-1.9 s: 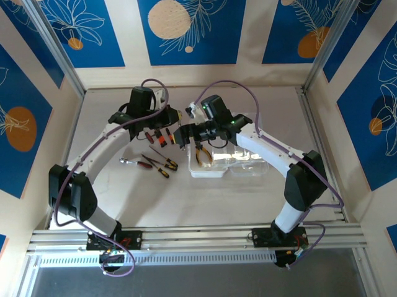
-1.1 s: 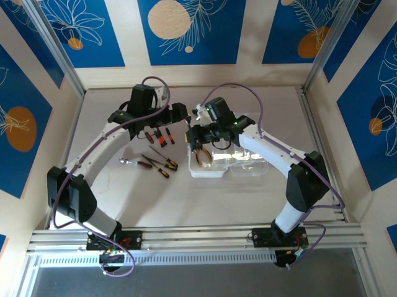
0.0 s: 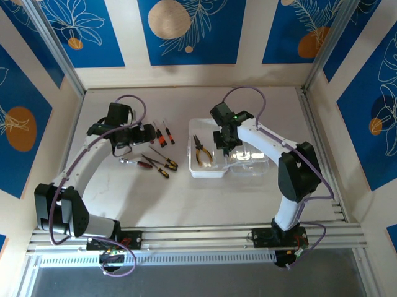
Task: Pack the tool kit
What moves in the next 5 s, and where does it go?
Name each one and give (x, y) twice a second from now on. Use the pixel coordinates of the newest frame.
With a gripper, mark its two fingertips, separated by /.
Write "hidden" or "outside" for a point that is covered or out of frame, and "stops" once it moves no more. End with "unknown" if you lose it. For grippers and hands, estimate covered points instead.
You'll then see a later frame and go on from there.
yellow and black file: (159, 169) (159, 169) (159, 169) (159, 169) (159, 169) (157, 169) (156, 169) (158, 160) (171, 140) (190, 127) (207, 129)
robot's left gripper: (130, 141)/(151, 135) (131, 143)/(151, 138) (130, 149)/(150, 143) (137, 167)/(153, 163) (149, 175)/(164, 172) (155, 172)/(165, 170) (155, 172)/(158, 172) (159, 166)/(160, 166) (168, 143)/(169, 143) (193, 131)/(193, 131) (207, 139)/(207, 138)
robot's right gripper: (224, 144)/(227, 144) (220, 141)/(229, 140) (207, 140)/(229, 135) (198, 141)/(219, 134) (198, 145)/(219, 138) (202, 147)/(223, 141) (202, 147)/(223, 141) (205, 148)/(226, 143) (207, 143)/(227, 141) (199, 138)/(212, 136) (204, 124)/(211, 125)

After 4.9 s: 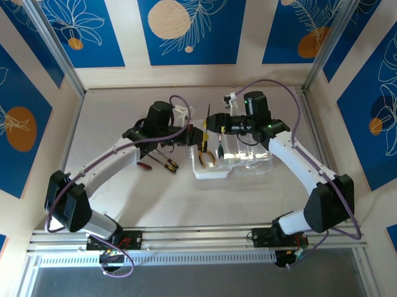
yellow and black file: (207, 129) (210, 130) (242, 121) (247, 134) (246, 140) (243, 139) stops
red and black screwdriver: (158, 137) (158, 137) (158, 137) (158, 137) (158, 137) (158, 137) (158, 137) (158, 137) (158, 133) (173, 124) (202, 119)
robot's left gripper: (206, 138)/(207, 138) (207, 139)/(208, 139) (162, 126)/(182, 127) (137, 143)/(158, 140) (143, 142)/(164, 140) (151, 140)/(163, 138) (155, 139)/(162, 138) (156, 138)/(159, 138) (156, 140)/(157, 140) (169, 117)/(170, 117) (206, 121)/(206, 121)
robot's right gripper: (204, 124)/(212, 125) (206, 124)/(206, 124) (239, 115)/(239, 115) (245, 129)/(245, 129) (243, 133)/(245, 132) (236, 131)/(257, 127) (234, 132)/(255, 128) (235, 134)/(257, 130) (236, 132)/(258, 128) (227, 124)/(247, 123) (217, 108)/(225, 109)

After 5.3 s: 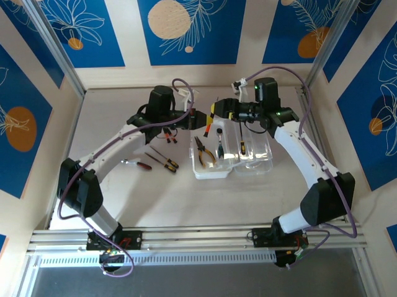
red and black screwdriver: (211, 119) (231, 120) (252, 121) (261, 134) (261, 139) (258, 140) stops
red-handled ratchet: (136, 163) (136, 163) (136, 163) (136, 163) (136, 163) (136, 163) (136, 163) (136, 161) (136, 155) stops
robot's left gripper: (211, 121)/(211, 121) (212, 124)/(213, 124) (159, 123)/(178, 120) (131, 145)/(153, 142) (133, 146)/(155, 143) (133, 146)/(154, 144) (126, 159)/(148, 154) (118, 171)/(133, 162) (122, 162)/(133, 155) (121, 153)/(132, 146) (123, 153)/(128, 151)
robot's right gripper: (211, 109)/(219, 111) (210, 113)/(210, 113) (248, 111)/(249, 111) (260, 128)/(261, 128) (258, 132)/(262, 132) (252, 133)/(269, 130) (238, 131)/(260, 125) (232, 135)/(253, 128) (230, 136)/(250, 129) stops

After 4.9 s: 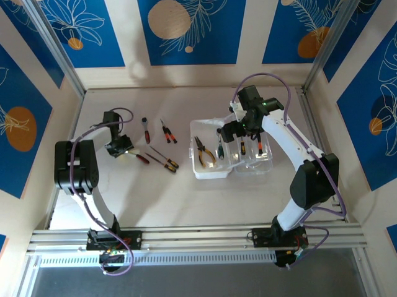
red-handled ratchet: (136, 155) (133, 157) (144, 152) (164, 140) (185, 134) (191, 132) (207, 129) (230, 137) (228, 139) stops
robot's left gripper: (122, 154)/(130, 150) (125, 151)/(128, 149) (126, 144)/(128, 143) (158, 127)/(160, 126) (186, 119)/(188, 119) (189, 118)/(191, 117) (160, 117)/(178, 113) (133, 139)/(153, 133) (133, 140)/(153, 134) stops
robot's right gripper: (228, 138)/(248, 131) (228, 139)/(249, 132) (226, 139)/(246, 131) (205, 141)/(223, 134) (185, 139)/(198, 135) (185, 139)/(187, 139) (200, 137)/(202, 136) (228, 142)/(231, 141) (228, 144)/(231, 144) (225, 145)/(232, 143) (214, 142)/(235, 137)

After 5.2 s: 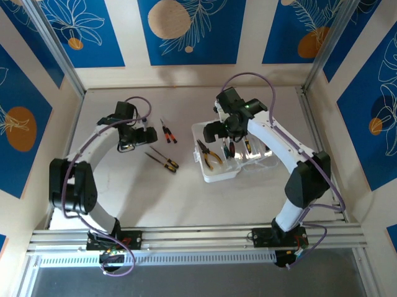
yellow and black file: (161, 163) (161, 163) (161, 163) (161, 164) (160, 164) (155, 166) (156, 164) (161, 150) (184, 129) (192, 126) (221, 118)
robot's left gripper: (133, 144)/(153, 140) (144, 147)/(156, 144) (150, 164)/(161, 161) (152, 164)/(162, 162) (152, 164)/(160, 163) (156, 163)/(156, 163) (156, 161)/(157, 161) (161, 146)/(162, 146) (185, 125)/(185, 125) (192, 123)/(192, 123) (154, 121)/(174, 117)
robot's right gripper: (210, 138)/(232, 133) (208, 141)/(229, 136) (209, 141)/(230, 136) (210, 142)/(230, 137) (210, 140)/(231, 136) (211, 141)/(232, 136) (212, 140)/(232, 135) (208, 141)/(228, 137) (186, 145)/(202, 140) (187, 140)/(191, 139) (219, 131)/(221, 131)

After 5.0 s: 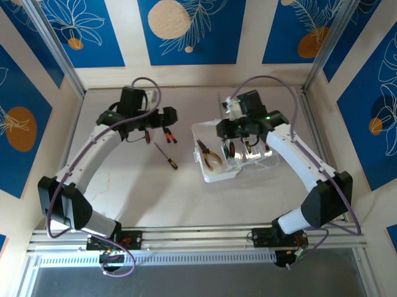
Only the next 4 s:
yellow and black file: (221, 118) (253, 125) (253, 133) (253, 136) stops
robot's left gripper: (155, 121)/(175, 117) (132, 143)/(154, 139) (134, 145)/(155, 141) (135, 145)/(156, 142) (141, 150)/(158, 148) (151, 142)/(166, 141) (158, 139)/(169, 138) (159, 139)/(163, 139) (160, 138)/(161, 138)
robot's right gripper: (217, 132)/(219, 131) (253, 138)/(256, 138) (251, 146)/(253, 145) (250, 146)/(259, 144) (236, 143)/(258, 136) (230, 144)/(251, 137) stops

